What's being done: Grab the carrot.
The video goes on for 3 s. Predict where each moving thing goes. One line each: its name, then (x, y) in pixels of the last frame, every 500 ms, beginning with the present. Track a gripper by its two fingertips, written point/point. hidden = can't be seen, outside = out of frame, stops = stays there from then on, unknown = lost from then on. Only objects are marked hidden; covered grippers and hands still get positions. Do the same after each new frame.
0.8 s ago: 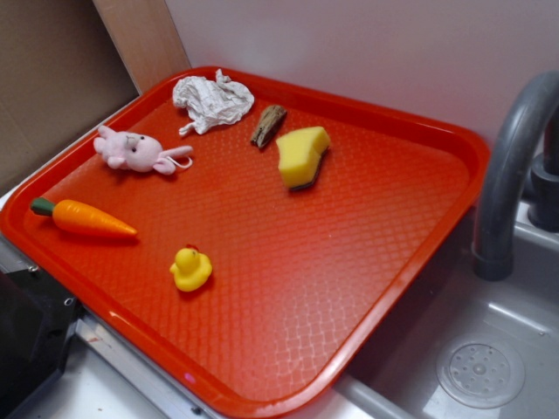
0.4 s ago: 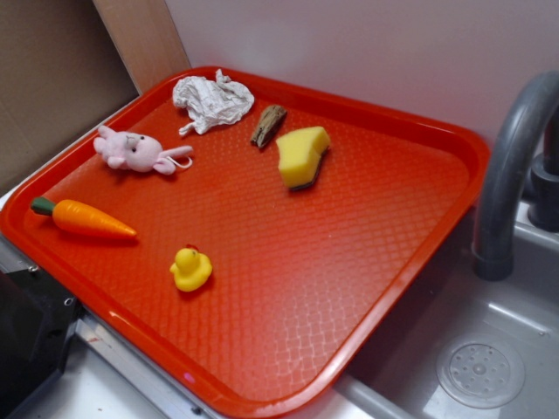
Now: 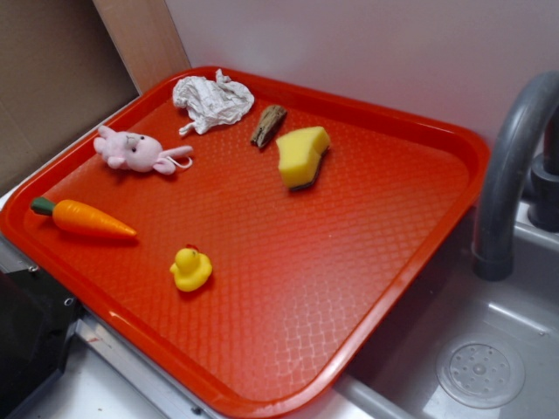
orange toy carrot: (84, 218) (84, 218) (84, 218) (84, 218) (84, 218) (85, 216) (92, 184)
robot's right gripper: outside (22, 84)/outside (87, 144)/(57, 201) (105, 170)/(72, 218) (108, 196)/(73, 243) (111, 201)/(90, 242) (103, 178)/(101, 211)

